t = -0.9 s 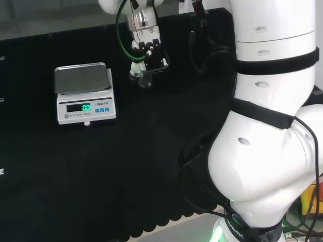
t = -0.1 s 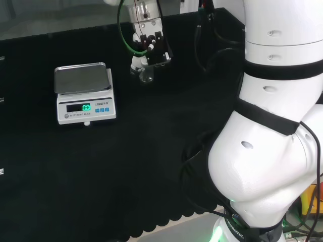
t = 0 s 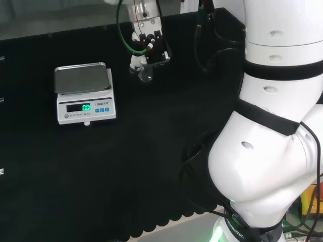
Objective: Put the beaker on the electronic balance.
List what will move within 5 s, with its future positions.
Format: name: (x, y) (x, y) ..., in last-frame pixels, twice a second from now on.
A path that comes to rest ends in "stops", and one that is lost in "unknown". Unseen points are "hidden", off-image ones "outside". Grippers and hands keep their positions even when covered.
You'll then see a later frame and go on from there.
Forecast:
clear glass beaker: (144, 68) (131, 59) (112, 54) (95, 56) (86, 59) (83, 64) (79, 68) (79, 68) (80, 68) (81, 70) (82, 70)
robot's hand: (138, 67) (123, 57) (104, 52) (86, 54) (75, 61) (72, 65) (71, 68) (71, 67) (71, 67) (72, 70) (74, 72)

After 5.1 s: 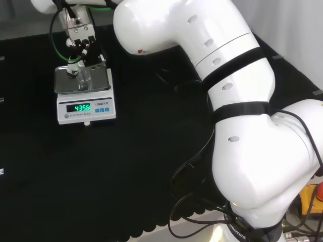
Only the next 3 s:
robot's hand: (74, 71) (74, 70) (73, 70) (71, 69) (71, 61) (79, 54) (95, 52)

